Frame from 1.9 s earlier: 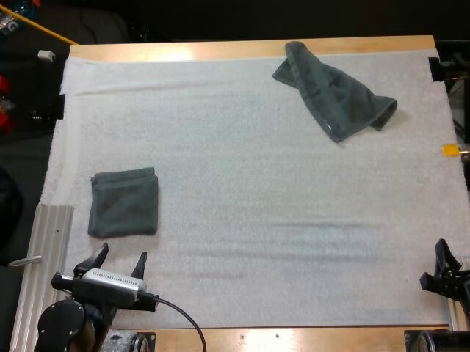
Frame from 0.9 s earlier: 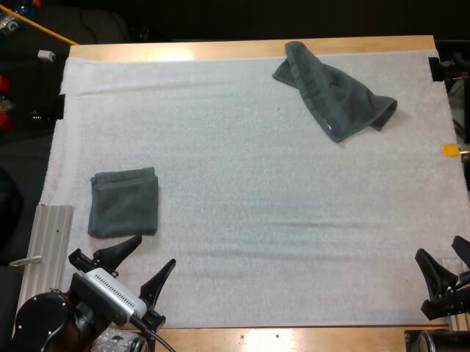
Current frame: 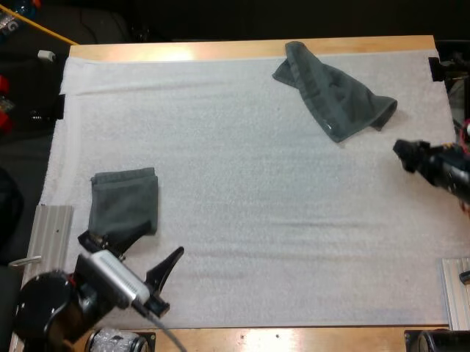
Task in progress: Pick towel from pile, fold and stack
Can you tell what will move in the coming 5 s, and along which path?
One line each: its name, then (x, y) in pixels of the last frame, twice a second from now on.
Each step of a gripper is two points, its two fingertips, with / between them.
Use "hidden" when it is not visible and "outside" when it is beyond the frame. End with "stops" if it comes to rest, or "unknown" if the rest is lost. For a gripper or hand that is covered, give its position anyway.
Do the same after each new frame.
dark grey towel: (333, 94) (333, 94) (333, 94) (332, 94) (324, 91) (316, 109) (319, 180) (295, 212) (288, 208) (302, 181) (305, 170)
robot's left gripper: (151, 226)/(180, 249) (164, 200)/(191, 219) (164, 199)/(191, 218) (165, 199)/(192, 218) (168, 201)/(194, 221) stops
robot's right gripper: (399, 145)/(429, 145) (389, 115)/(415, 121) (377, 105)/(400, 114) (371, 105)/(384, 112) (358, 96)/(358, 96) (340, 82)/(341, 82) (319, 139)/(319, 138) (313, 186)/(313, 186) (317, 144)/(317, 144) (345, 122)/(371, 116) (337, 173)/(368, 158)

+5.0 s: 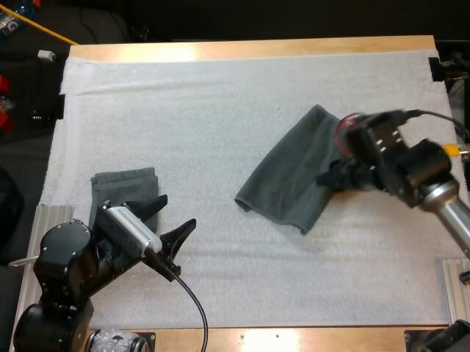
dark grey towel: (305, 169) (305, 169) (305, 169) (305, 169) (305, 170) (300, 179) (290, 197) (282, 211) stops
robot's left gripper: (169, 201)/(194, 220) (169, 202)/(194, 221) (169, 206)/(194, 224) (173, 216)/(197, 234) (173, 216)/(197, 234) (173, 216)/(197, 234) (173, 216)/(197, 234) (173, 216)/(197, 234) (173, 224)/(197, 241) (173, 241)/(196, 255) (173, 242)/(196, 256)
robot's right gripper: (334, 176)/(364, 160) (318, 216)/(344, 196) (306, 237)/(328, 218) (302, 234)/(318, 222) (301, 222)/(305, 219) (285, 236)/(286, 235) (245, 259)/(246, 258) (240, 281)/(260, 256) (282, 250)/(312, 225) (331, 222)/(365, 203) (351, 216)/(371, 212)

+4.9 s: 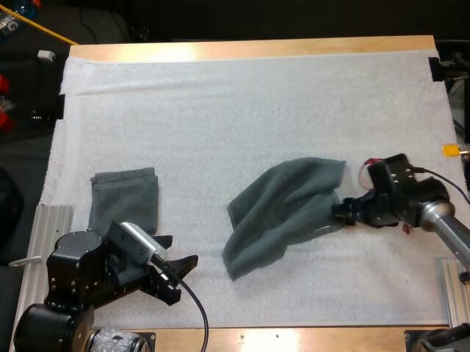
dark grey towel: (281, 211) (281, 211) (280, 212) (281, 212) (285, 215) (287, 216) (287, 217) (288, 217) (291, 218) (297, 221) (313, 257)
robot's left gripper: (173, 242)/(196, 256) (173, 242)/(196, 256) (173, 242)/(196, 256) (173, 242)/(196, 256) (198, 279)/(216, 290) (217, 283)/(238, 288) (230, 279)/(251, 280) (237, 272)/(254, 273) (247, 277)/(247, 277) (251, 250)/(252, 251) (259, 274)/(260, 274)
robot's right gripper: (347, 217)/(373, 210) (344, 215)/(363, 212) (333, 217)/(351, 217) (343, 220)/(344, 220) (354, 240)/(354, 240) (354, 243)/(355, 243) (354, 243)/(355, 243) (354, 243)/(355, 243) (355, 240)/(356, 240) (367, 223)/(368, 223) (386, 226)/(387, 225)

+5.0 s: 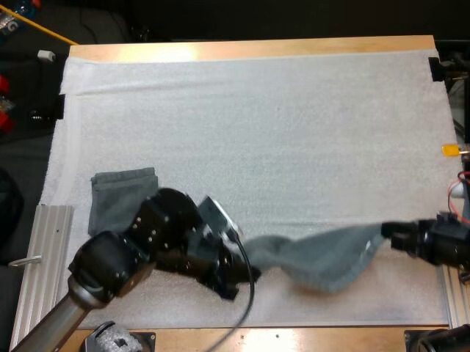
dark grey towel: (313, 257) (303, 289) (296, 272) (289, 256) (285, 246) (283, 241) stops
robot's left gripper: (259, 274)/(260, 274) (244, 291)/(245, 291) (248, 232)/(249, 232) (236, 212)/(237, 212) (225, 199)/(239, 192) (227, 169)/(243, 164) (200, 192)/(224, 195) (197, 238)/(224, 251) (194, 268)/(221, 278) (196, 264)/(223, 273) (196, 263)/(224, 272)
robot's right gripper: (386, 226)/(387, 225) (379, 256)/(380, 255) (330, 218)/(331, 218) (324, 190)/(325, 190) (327, 169)/(331, 171) (316, 138)/(340, 139) (340, 186)/(369, 178) (365, 241)/(396, 233) (358, 282)/(386, 276) (354, 281)/(377, 279) (347, 282)/(369, 281)

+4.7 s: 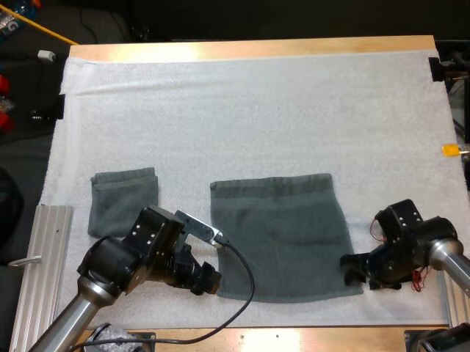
robot's left gripper: (196, 263)/(224, 272) (196, 263)/(224, 272) (195, 272)/(223, 279) (212, 282)/(238, 285) (226, 286)/(245, 287) (218, 287)/(240, 288) (228, 286)/(249, 286) (240, 292)/(246, 293) (236, 288)/(237, 288) (240, 276)/(240, 276) (238, 236)/(239, 236)
robot's right gripper: (349, 281)/(372, 279) (350, 282)/(366, 282) (356, 285)/(357, 285) (357, 279)/(358, 279) (357, 279)/(358, 279) (357, 279)/(358, 279) (356, 278)/(357, 278) (356, 278)/(357, 278) (367, 276)/(367, 276) (354, 249)/(355, 249) (331, 213)/(331, 213)

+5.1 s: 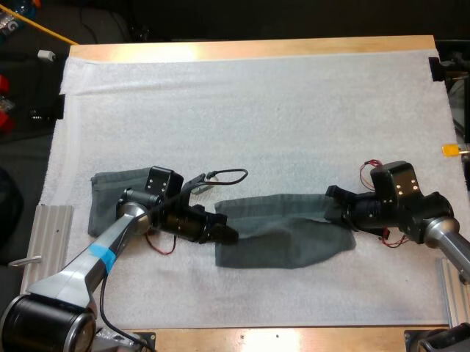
dark grey towel: (283, 231) (283, 227) (283, 224) (283, 223) (283, 223) (283, 223) (283, 223) (283, 223) (283, 223) (305, 224) (329, 225)
robot's left gripper: (240, 232)/(240, 232) (239, 215)/(239, 215) (231, 208)/(241, 204) (222, 192)/(242, 189) (197, 208)/(221, 211) (178, 241)/(203, 248) stops
robot's right gripper: (333, 212)/(334, 212) (341, 198)/(342, 198) (332, 187)/(341, 191) (330, 178)/(358, 177) (348, 206)/(379, 199) (357, 219)/(390, 210) (358, 205)/(387, 200) (343, 215)/(366, 213) (329, 216)/(347, 217) (354, 223)/(355, 223) (395, 202)/(396, 201)

